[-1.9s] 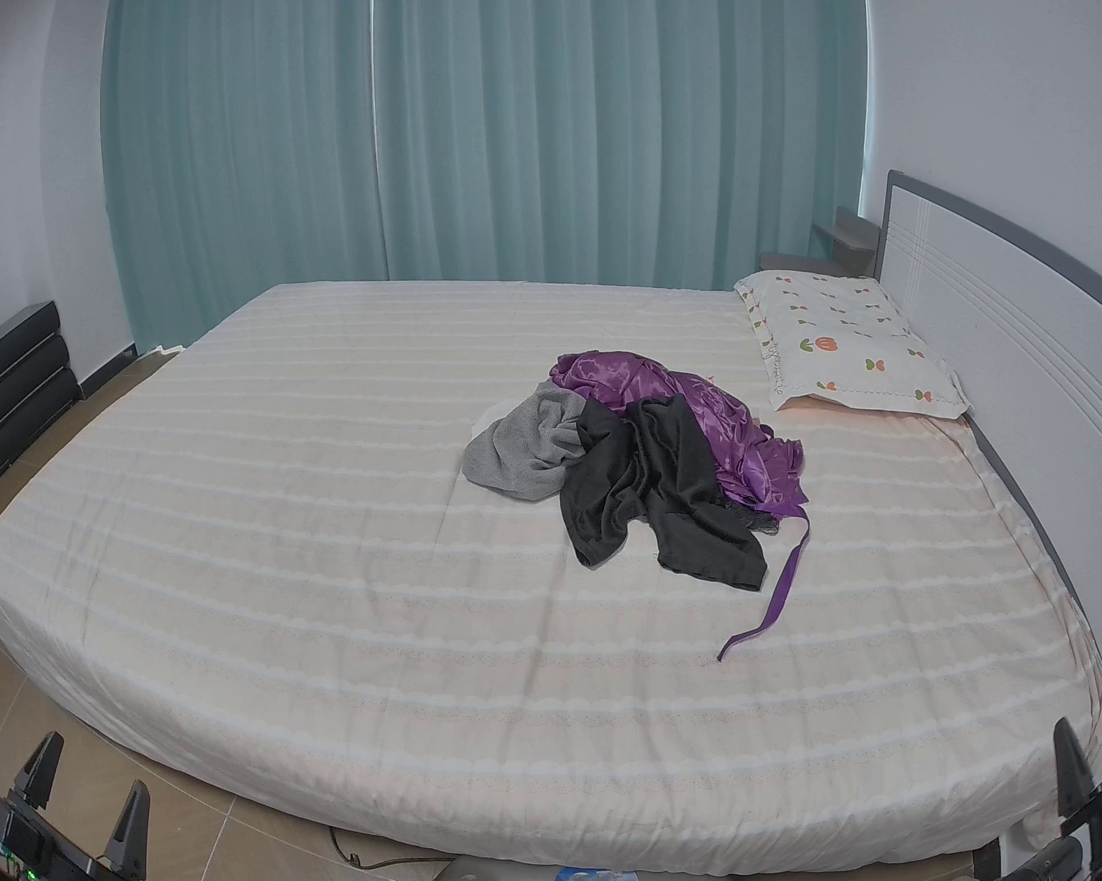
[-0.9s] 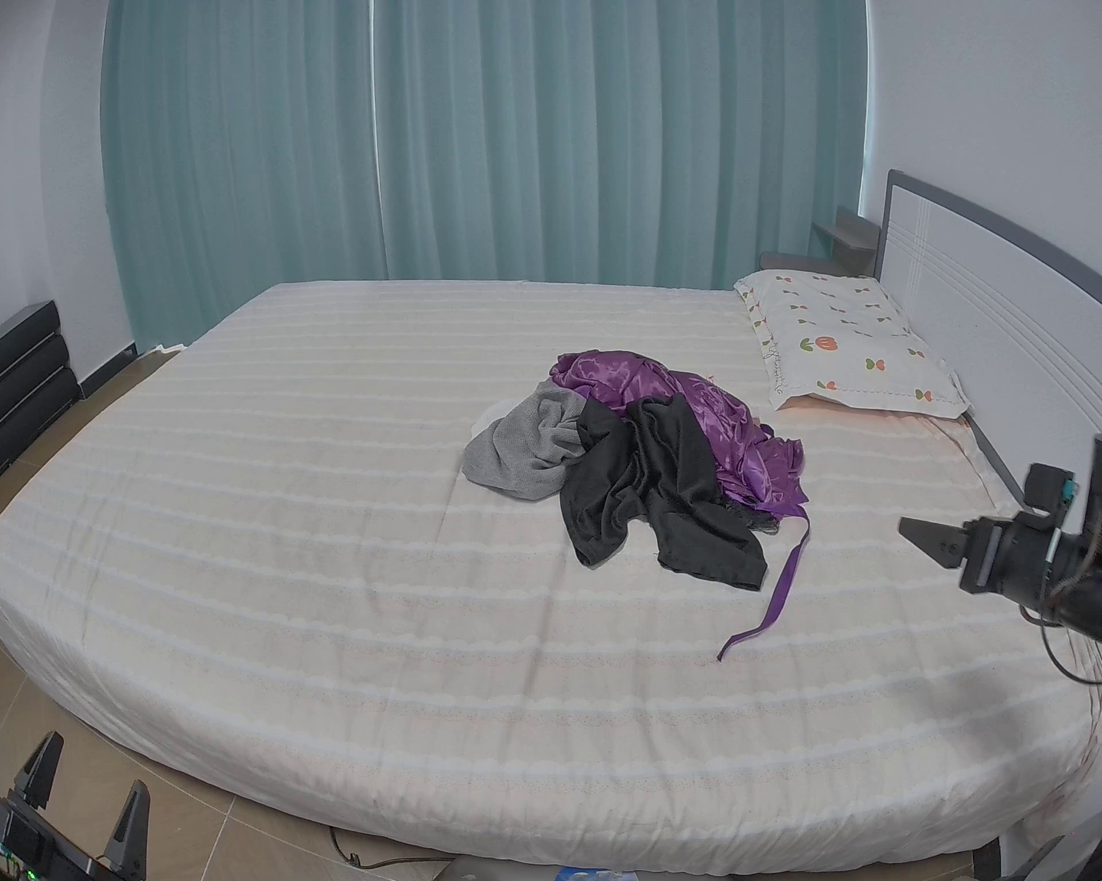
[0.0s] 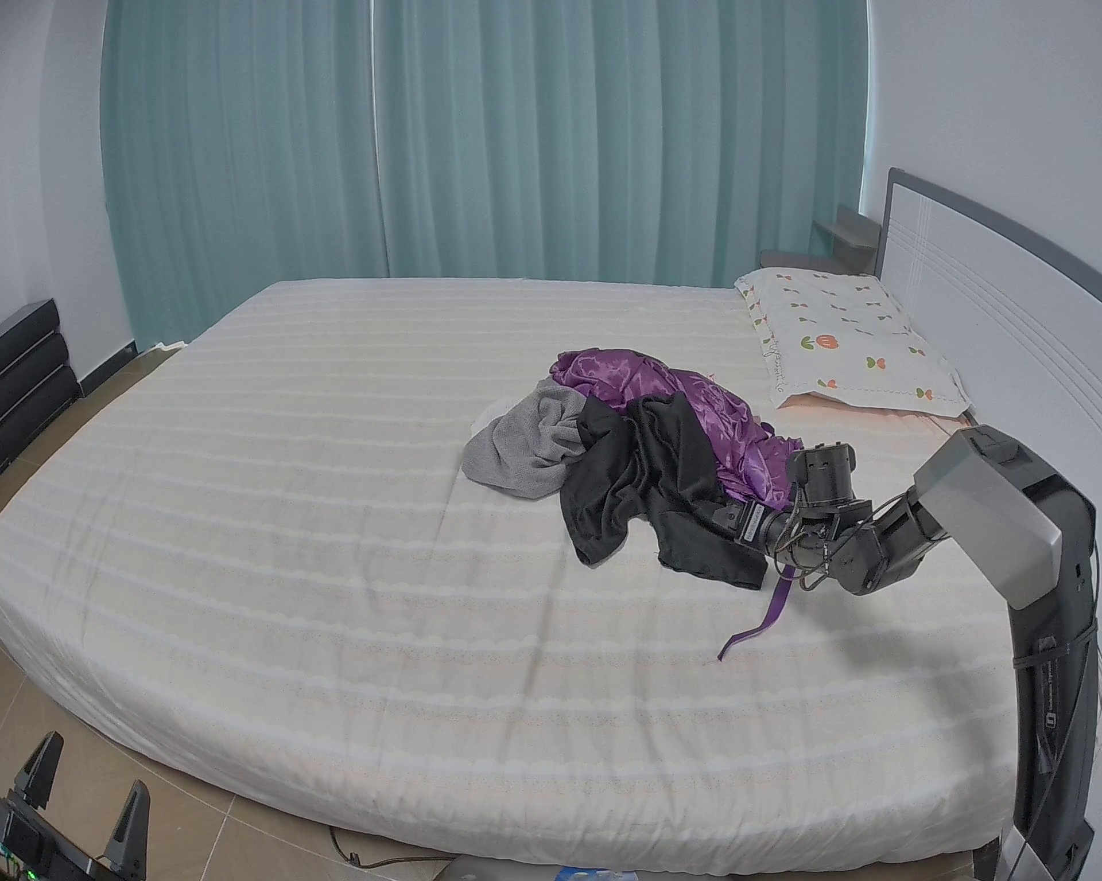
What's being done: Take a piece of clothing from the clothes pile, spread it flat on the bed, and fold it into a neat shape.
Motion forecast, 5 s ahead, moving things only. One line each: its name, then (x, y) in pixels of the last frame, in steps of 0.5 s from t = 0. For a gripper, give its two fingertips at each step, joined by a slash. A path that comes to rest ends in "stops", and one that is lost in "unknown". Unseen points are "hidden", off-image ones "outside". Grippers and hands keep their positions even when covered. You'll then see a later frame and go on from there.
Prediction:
black skirt: (658, 489) (658, 489) (658, 487) (661, 478) (673, 484) (698, 493) (714, 490) (719, 492) stops
robot's left gripper: (59, 735)/(139, 782) (59, 735)/(139, 782) (59, 735)/(139, 782) (59, 735)/(139, 782) (58, 734)/(138, 782) (13, 697)/(84, 746) (65, 649)/(138, 716) (213, 645)/(292, 697) (323, 641)/(412, 676) (431, 608)/(523, 625) (509, 585)/(597, 590)
robot's right gripper: (720, 518)/(777, 543) (707, 537)/(764, 560) (727, 549)/(731, 550) (732, 523)/(735, 525) (758, 461)/(761, 464) (770, 387)/(772, 391) (782, 340)/(784, 344) (791, 339)/(793, 343) (801, 374)/(803, 377) (807, 373)/(809, 377) (798, 351)/(800, 355)

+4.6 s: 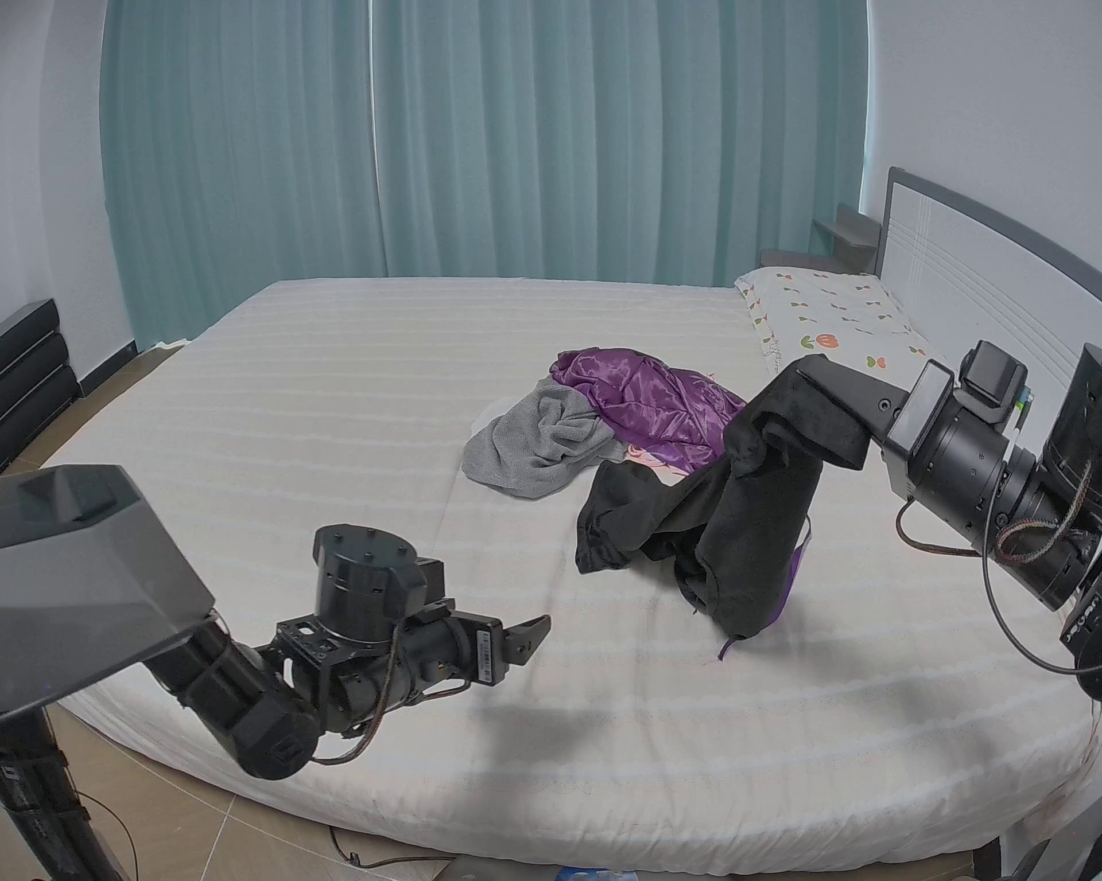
black skirt: (727, 504) (723, 497) (732, 494) (737, 487) (732, 513) (696, 528) (658, 562) (621, 596) (609, 599) (606, 595) (614, 591)
robot's left gripper: (450, 603)/(541, 619) (519, 581)/(606, 586) (552, 560)/(635, 562) (552, 552)/(620, 551) (540, 535)/(544, 535) (488, 469)/(493, 467) (372, 426)/(377, 422) (392, 532)/(397, 529) (406, 598)/(411, 596) (412, 588)/(416, 585) (409, 576)/(413, 573)
robot's right gripper: (807, 366)/(808, 370) (799, 349)/(801, 353) (803, 337)/(805, 341) (828, 312)/(829, 316) (845, 332)/(847, 336) (822, 335)/(824, 338) (819, 317)/(822, 320) (786, 475)/(788, 478) (777, 534)/(779, 537) stops

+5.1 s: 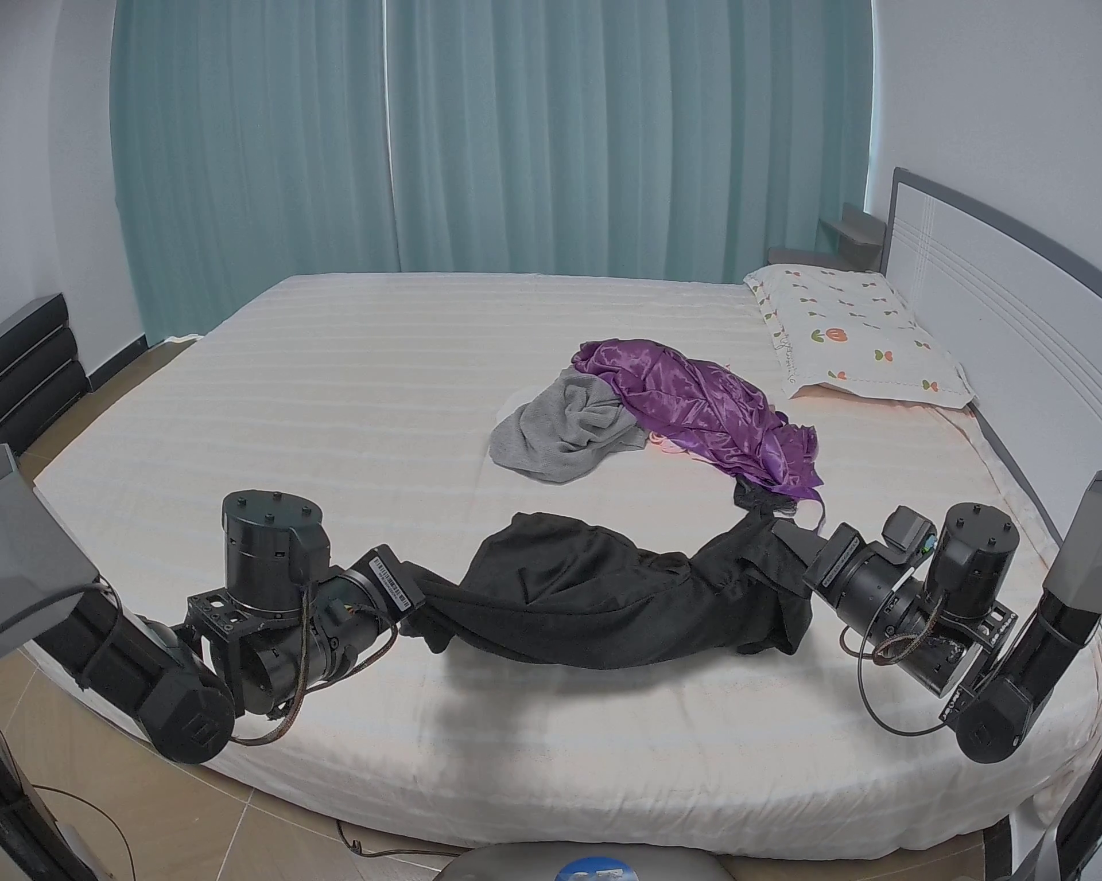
black skirt: (616, 590) (647, 587) (656, 589) (665, 592) (672, 594) (670, 601) (662, 608) (655, 574) (649, 554) stops
robot's left gripper: (409, 575)/(413, 572) (403, 565)/(407, 562) (396, 555)/(401, 551) (394, 552)/(398, 549) (391, 552)/(396, 548) (386, 559)/(391, 556) (376, 565)/(380, 561) (343, 561)/(348, 557) (321, 428)/(325, 423) (398, 355)/(403, 351) (434, 392)/(438, 389)
robot's right gripper: (780, 529)/(782, 532) (789, 514)/(791, 516) (793, 504)/(795, 507) (798, 499)/(800, 501) (798, 498)/(800, 501) (799, 504)/(801, 507) (812, 530)/(815, 533) (877, 503)/(878, 506) (934, 318)/(935, 323) (877, 268)/(879, 273) (819, 323)/(822, 326)

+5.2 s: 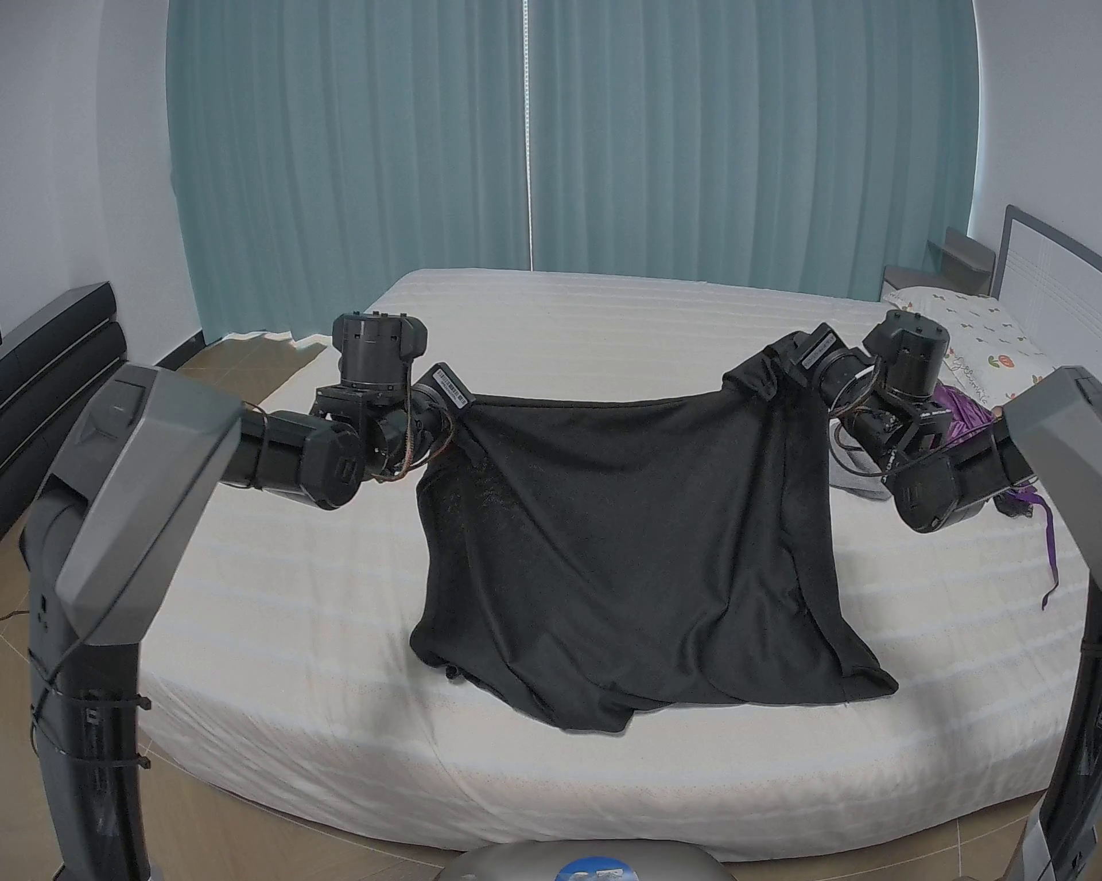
black skirt: (641, 551) (642, 580) (641, 596) (638, 598) (639, 604) (639, 604) (630, 605) (622, 606) (610, 616) (598, 630) (589, 640)
robot's left gripper: (445, 405)/(449, 402) (453, 454)/(480, 428) (411, 488)/(461, 441) (401, 509)/(454, 462) (373, 472)/(420, 415) (371, 507)/(420, 449) (342, 580)/(391, 518) (355, 598)/(403, 529) (355, 606)/(401, 537) (350, 631)/(399, 565) (353, 698)/(413, 649)
robot's right gripper: (801, 342)/(804, 346) (776, 387)/(790, 400) (788, 397)/(832, 438) (785, 452)/(830, 489) (800, 448)/(841, 492) (806, 458)/(847, 502) (824, 490)/(860, 538) (832, 522)/(863, 574) (830, 533)/(862, 585) (822, 546)/(855, 596) (819, 561)/(853, 610)

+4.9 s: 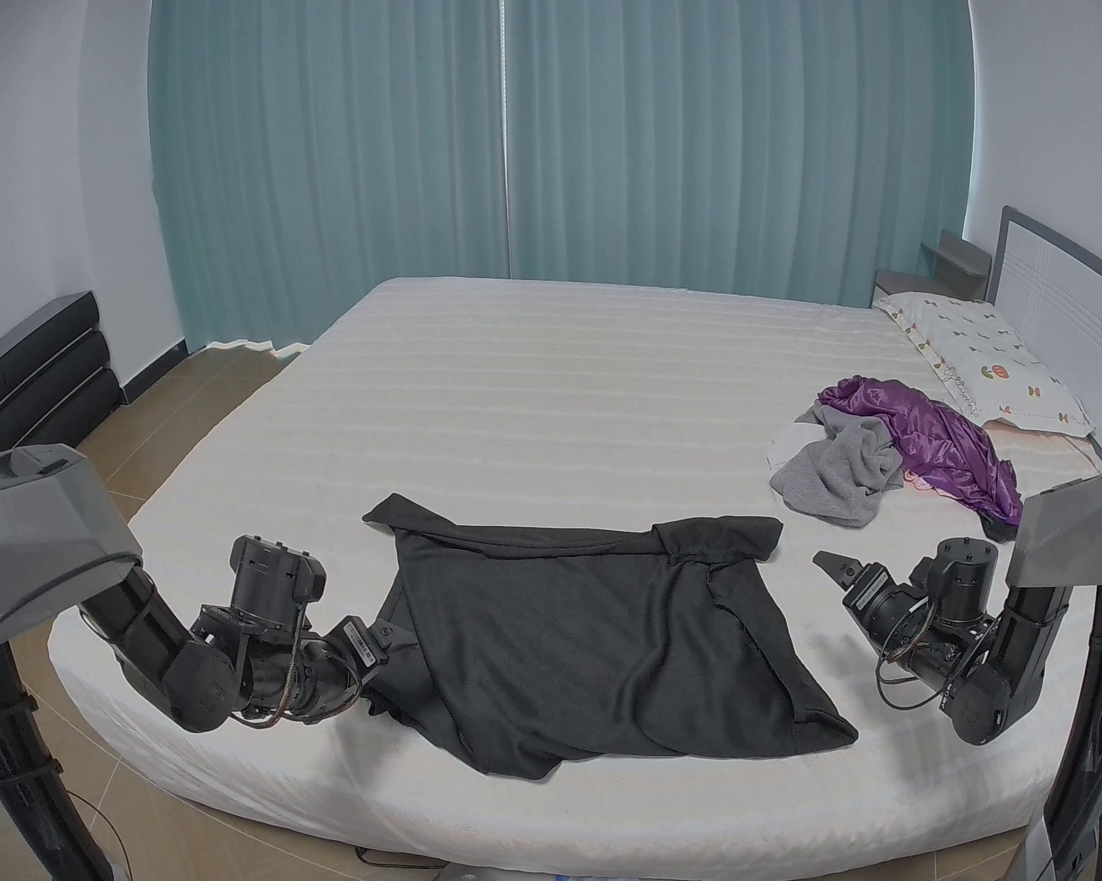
black skirt: (589, 640) (589, 640) (585, 639) (582, 638) (582, 638) (580, 628) (577, 620) (575, 612) stops
robot's left gripper: (352, 690)/(411, 639) (356, 708)/(410, 666) (369, 674)/(372, 671) (353, 658)/(356, 655) (353, 660)/(356, 657) (347, 649)/(351, 647) (342, 613)/(345, 609) (333, 625)/(336, 622) (314, 627)/(317, 625) stops
robot's right gripper: (819, 559)/(853, 608) (817, 572)/(853, 619) (811, 625)/(861, 654) (780, 673)/(837, 687) (813, 685)/(820, 686) (836, 627)/(839, 630) (832, 555)/(834, 558) (823, 569)/(833, 579) (812, 590)/(852, 625) (789, 603)/(828, 622) (838, 610)/(842, 611)

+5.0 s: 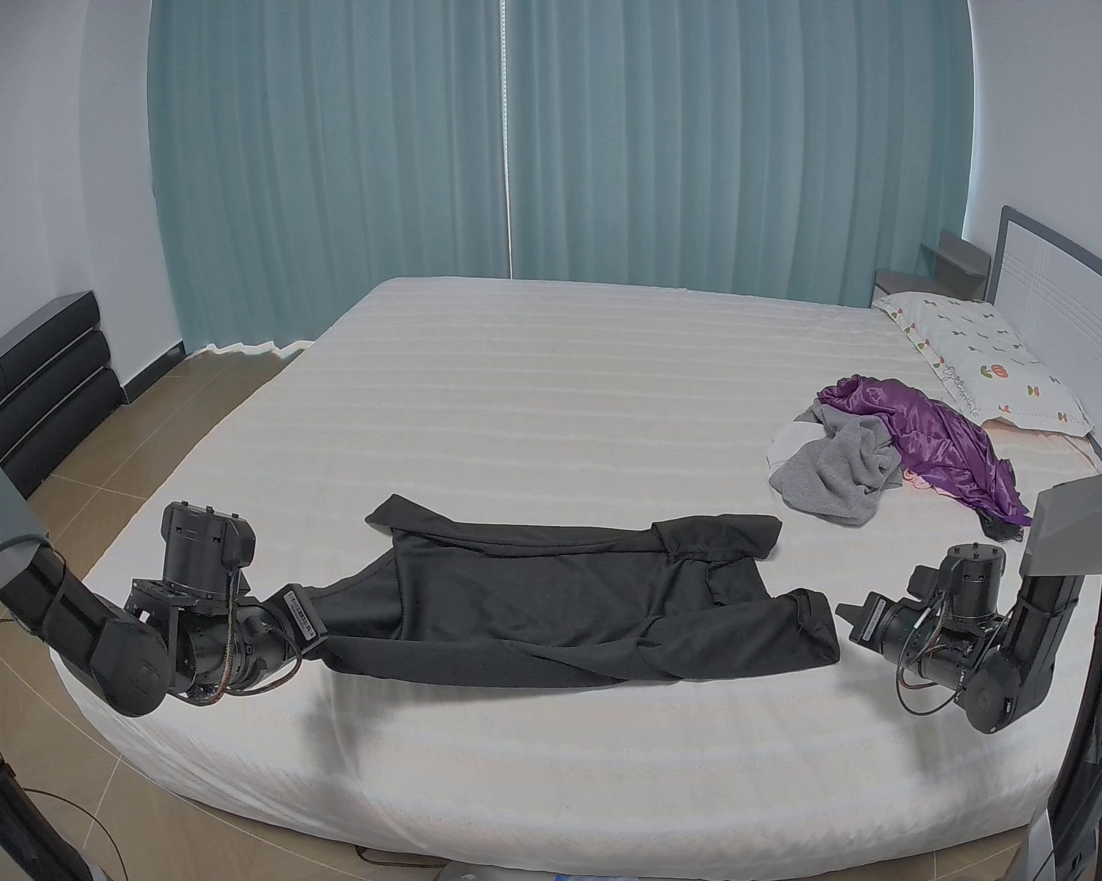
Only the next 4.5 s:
black skirt: (572, 604) (572, 606) (570, 611) (562, 641) (554, 671) stops
robot's left gripper: (312, 629)/(315, 627) (312, 632)/(315, 629) (304, 643)/(308, 641) (272, 683)/(276, 682) (254, 712)/(284, 708) (254, 661)/(327, 630) (331, 584)/(390, 539) (371, 564)/(423, 520) (369, 466)/(401, 410) (354, 504)/(385, 448)
robot's right gripper: (838, 610)/(842, 611) (803, 611)/(850, 632) (842, 638)/(844, 639) (876, 673)/(878, 675) (862, 707)/(878, 713) (825, 647)/(865, 676) (812, 624)/(848, 666) (813, 626)/(849, 668) (814, 627)/(849, 670) (813, 615)/(849, 657)

